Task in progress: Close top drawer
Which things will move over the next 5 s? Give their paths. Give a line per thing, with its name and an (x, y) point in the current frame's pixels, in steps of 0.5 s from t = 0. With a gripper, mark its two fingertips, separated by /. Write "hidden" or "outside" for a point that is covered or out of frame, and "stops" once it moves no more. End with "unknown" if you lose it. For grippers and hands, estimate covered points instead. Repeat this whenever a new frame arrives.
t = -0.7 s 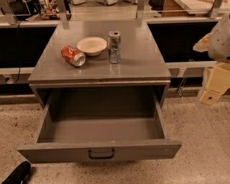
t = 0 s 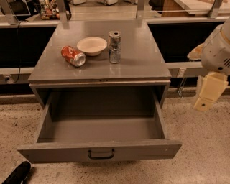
grey top drawer: (101, 127) (101, 127) (101, 127) (101, 127) (101, 127) (101, 127) (101, 127) (101, 125) (101, 116) (101, 116) (101, 113)
robot gripper with yellow fingers: (188, 57)/(198, 109) (180, 89)/(187, 134) (176, 113)/(180, 144) (174, 133)/(174, 148) (167, 145)/(167, 155) (158, 154)/(159, 164) (149, 164)/(150, 172) (142, 158)/(143, 166) (141, 155)/(141, 162) (137, 145)/(137, 152) (133, 132)/(133, 139)

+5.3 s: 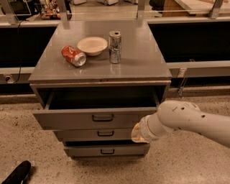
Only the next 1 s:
robot gripper with yellow fingers: (133, 132)/(133, 139) (131, 119)/(132, 126) (131, 111)/(131, 118)

